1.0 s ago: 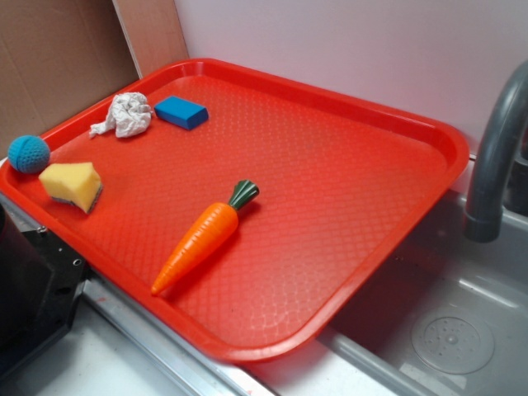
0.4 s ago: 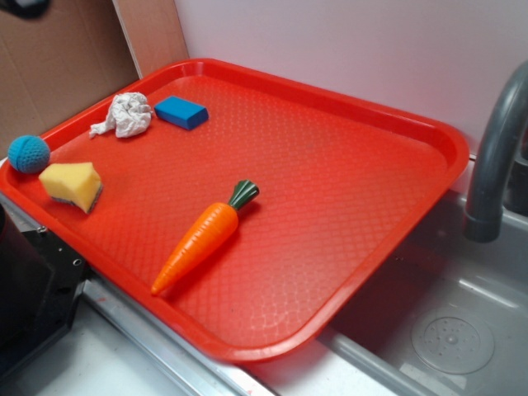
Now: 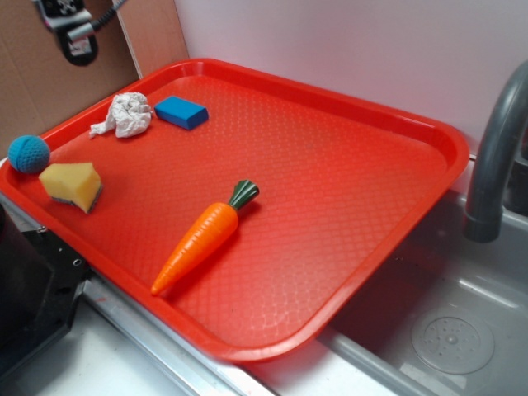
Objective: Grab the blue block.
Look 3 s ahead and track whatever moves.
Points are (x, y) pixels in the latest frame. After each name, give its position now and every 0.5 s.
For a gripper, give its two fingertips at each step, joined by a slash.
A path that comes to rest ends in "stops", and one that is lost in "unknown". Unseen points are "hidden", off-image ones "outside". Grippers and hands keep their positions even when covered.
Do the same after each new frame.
blue block: (182, 112) (182, 112) (182, 112) (185, 109) (191, 104) (160, 72) (154, 26)
robot's right gripper: (85, 49)/(102, 74) (101, 51)/(111, 80) (147, 68)/(138, 104) (190, 105)/(169, 138) (202, 110)/(184, 136) (173, 84)/(172, 106) (158, 17)/(180, 43)

